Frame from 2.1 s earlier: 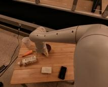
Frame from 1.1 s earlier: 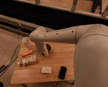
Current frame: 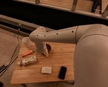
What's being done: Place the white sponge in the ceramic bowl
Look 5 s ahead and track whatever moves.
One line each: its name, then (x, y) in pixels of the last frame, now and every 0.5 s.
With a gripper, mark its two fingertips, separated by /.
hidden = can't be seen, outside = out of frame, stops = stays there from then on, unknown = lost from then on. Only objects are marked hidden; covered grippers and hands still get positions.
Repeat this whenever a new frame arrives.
robot's right gripper: (38, 57)/(49, 56) (38, 57)/(49, 56) (38, 57)/(49, 56) (38, 57)/(49, 56) (40, 59)/(50, 57) (40, 64)/(50, 62) (40, 70)/(50, 68) (40, 73)/(50, 70) (39, 75)/(48, 69) (43, 76)/(49, 67) (44, 74)/(48, 65)

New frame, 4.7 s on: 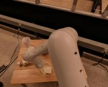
white sponge: (46, 70) (46, 70) (47, 70) (47, 70) (46, 68) (45, 64) (44, 54) (44, 49) (45, 48) stops
robot's right gripper: (45, 75)/(49, 66) (44, 75)/(47, 66) (45, 77)/(47, 68) (45, 75)/(47, 67) (45, 70)/(46, 69) (44, 64)/(44, 63) (43, 53)/(43, 53) (44, 49)/(44, 48) (44, 47)/(45, 47) (44, 48)/(47, 46) (41, 49)/(49, 44)

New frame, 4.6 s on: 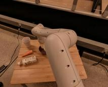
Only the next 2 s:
robot's right gripper: (43, 49)/(48, 45) (41, 49)/(49, 44) (41, 50)/(49, 44) (40, 49)/(48, 43) (37, 47)/(46, 42)

